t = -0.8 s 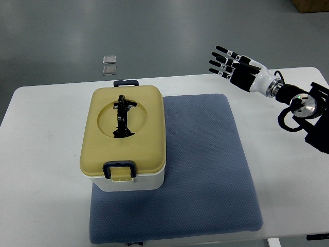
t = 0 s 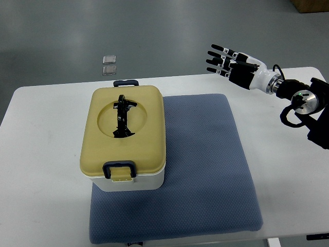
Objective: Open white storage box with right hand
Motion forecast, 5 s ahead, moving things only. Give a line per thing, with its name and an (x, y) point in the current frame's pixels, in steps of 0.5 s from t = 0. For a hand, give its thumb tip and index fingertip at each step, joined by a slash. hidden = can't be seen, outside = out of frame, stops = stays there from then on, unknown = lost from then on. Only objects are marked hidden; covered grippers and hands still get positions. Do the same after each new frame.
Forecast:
white and black robot hand: (231, 65)/(212, 46) (221, 50)/(200, 27) (183, 66)/(166, 33) (159, 84)/(123, 54) (139, 105)/(93, 89) (134, 112)/(87, 100) (134, 116)/(87, 105) (134, 119)/(90, 109) (133, 118)/(98, 112) (131, 117)/(107, 117) (128, 114)/(112, 119)

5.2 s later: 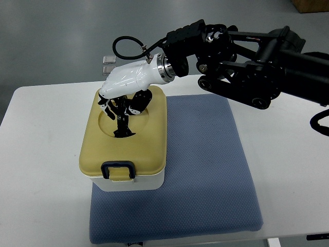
yellow box lid with black handle: (124, 129) (137, 104) (151, 80) (175, 86) (201, 99) (228, 112) (214, 124) (205, 133) stops
white and black robot hand: (126, 112)/(113, 118) (143, 82)/(128, 86) (160, 52)/(143, 55) (185, 60)/(168, 62) (211, 78)/(196, 78) (238, 95)/(224, 94) (224, 109)/(196, 93) (217, 118)/(181, 91) (225, 108)/(196, 77) (223, 87)/(201, 55) (225, 68)/(206, 52)

